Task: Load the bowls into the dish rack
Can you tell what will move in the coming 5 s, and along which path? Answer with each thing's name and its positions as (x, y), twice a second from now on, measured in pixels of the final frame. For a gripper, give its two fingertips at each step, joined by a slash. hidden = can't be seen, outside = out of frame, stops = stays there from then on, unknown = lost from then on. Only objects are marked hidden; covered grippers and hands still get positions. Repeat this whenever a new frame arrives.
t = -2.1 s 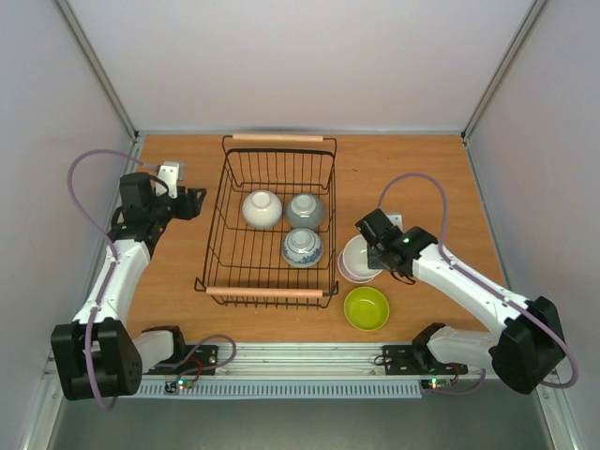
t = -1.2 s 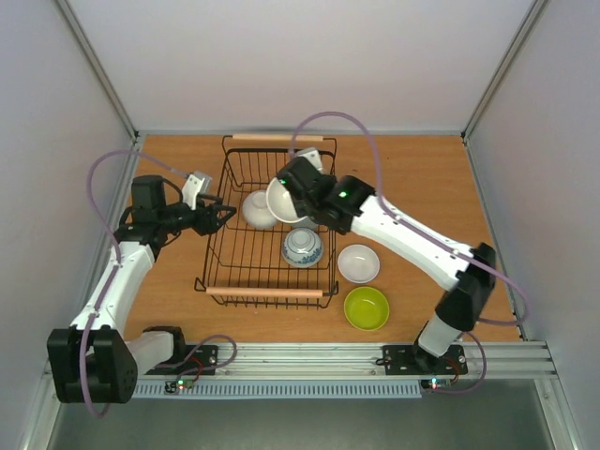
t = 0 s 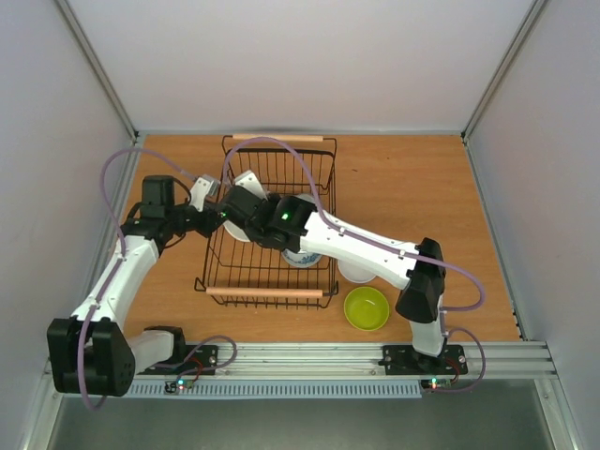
orange bowl with white interior: (245, 221) (248, 231) (244, 238) (248, 236) (261, 232) (262, 223) (271, 224) (271, 232) (266, 237) (265, 244) (266, 249)
robot's left gripper: (232, 210)/(233, 210) (242, 218)/(243, 219) (237, 223)/(238, 224) (236, 223)/(236, 224) (223, 204)/(235, 217) (185, 188)/(207, 193) stops
robot's right gripper: (251, 203)/(254, 201) (249, 227)/(265, 205) (242, 242)/(257, 219) (241, 247)/(250, 229) (253, 241)/(266, 223) (246, 229)/(259, 210) (259, 233)/(270, 212) (260, 240)/(267, 219) (256, 247)/(265, 215) (255, 259)/(263, 226) (253, 254)/(264, 220)

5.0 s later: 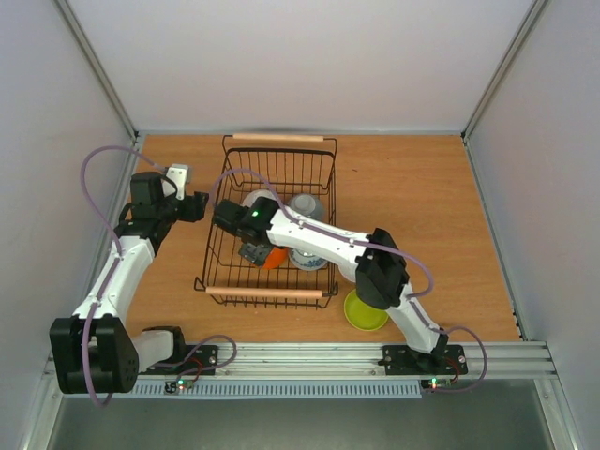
plain white bowl: (358, 263) (358, 263) (358, 263) (358, 263) (356, 251) (339, 206) (280, 208) (256, 216) (239, 223) stops
robot's left gripper: (185, 190)/(207, 194) (186, 190)/(208, 194) (186, 190)/(208, 194) (187, 190)/(208, 194) (188, 188)/(210, 193) (211, 191)/(229, 201) (216, 196)/(233, 206) (221, 198)/(236, 209) (229, 206)/(230, 207) (235, 211)/(236, 211) (235, 210)/(235, 210)
robot's right gripper: (254, 253)/(265, 219) (337, 209)/(367, 192) (358, 256)/(377, 249) (361, 265)/(371, 262) (373, 246)/(373, 246) (352, 194)/(352, 193) (286, 193)/(286, 193) (252, 198)/(253, 198) (241, 203)/(247, 196) (246, 222)/(270, 200) (238, 237)/(253, 221)

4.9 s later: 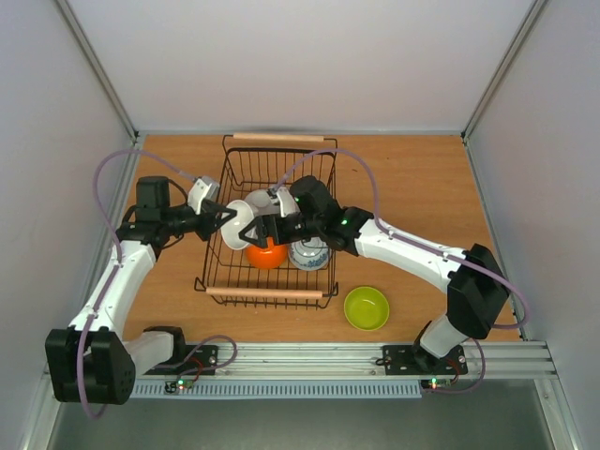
plain white bowl: (240, 224) (241, 225) (279, 231) (304, 254) (310, 260) (307, 265) (304, 270) (300, 276) (290, 285) stops
blue-patterned bowl: (308, 250) (308, 250) (308, 250) hidden hidden (306, 237) (306, 238) hidden (306, 251) stops
robot's left gripper: (234, 210)/(235, 210) (234, 209)/(236, 211) (221, 197)/(234, 207) stops
robot's right gripper: (238, 238)/(255, 221) (241, 234)/(251, 223) (270, 231)/(283, 215) (295, 266)/(303, 247) (302, 270)/(307, 250) (305, 274)/(309, 250) (296, 282)/(302, 246) (284, 287)/(289, 251) (275, 277)/(284, 242) (352, 232)/(387, 215) (363, 293)/(389, 287)

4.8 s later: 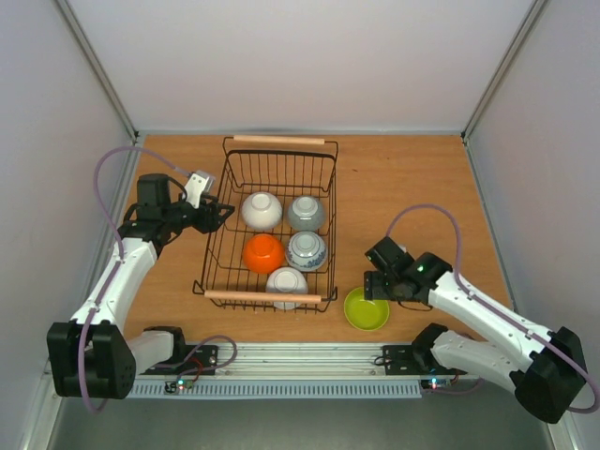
lime green bowl: (367, 308) (365, 307) (370, 280) (349, 221) (288, 216) (254, 214) (245, 219) (247, 227) (244, 231) (244, 231) (254, 229)
robot's left gripper: (218, 198)/(233, 207) (218, 198)/(233, 207) (219, 198)/(234, 207) (220, 199)/(235, 208) (223, 200)/(237, 210) (225, 200)/(238, 210) (229, 207)/(230, 207) (240, 214)/(240, 215) (237, 218)/(238, 219) (236, 217)/(237, 218) (230, 206)/(237, 214)
robot's right gripper: (361, 286)/(390, 277) (370, 296)/(377, 295) (382, 276)/(383, 276) (364, 212)/(365, 212) (282, 193)/(283, 193) (265, 196)/(265, 196) (247, 202)/(250, 199) (246, 223)/(266, 203) (243, 232)/(256, 215) (244, 231)/(252, 220) (254, 232)/(264, 218)

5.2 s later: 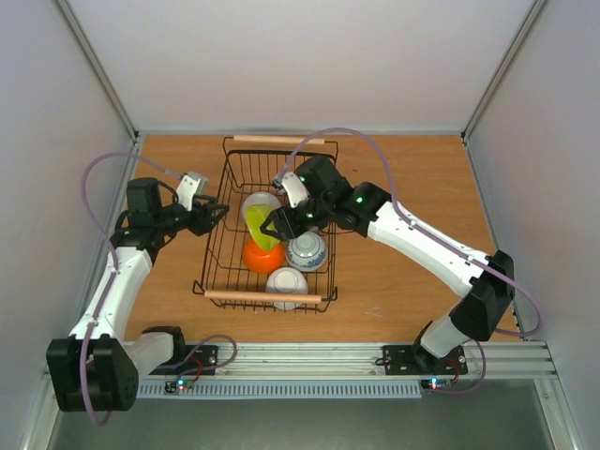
plain white bowl: (287, 288) (291, 289) (298, 291) (300, 292) (300, 292) (300, 294) (300, 297) stops
lime green bowl: (263, 227) (262, 252) (265, 266) (262, 273) (259, 276) (257, 278) (255, 286) (252, 295) stops
robot's left gripper: (215, 197)/(228, 206) (187, 185)/(205, 189) (185, 186)/(203, 189) (186, 187)/(204, 191) (187, 188)/(205, 192) (187, 188)/(205, 192) (187, 188)/(205, 192) (187, 189)/(205, 192) (187, 189)/(204, 192) (180, 185)/(198, 188) (177, 186)/(196, 188)
robot's right gripper: (257, 227)/(267, 211) (250, 266)/(257, 247) (252, 272)/(258, 252) (250, 276)/(254, 255) (245, 285)/(251, 249) (242, 287)/(247, 251) (238, 293)/(243, 257) (234, 295)/(239, 258) (238, 290)/(244, 252) (326, 195)/(361, 175) (367, 209)/(404, 200)

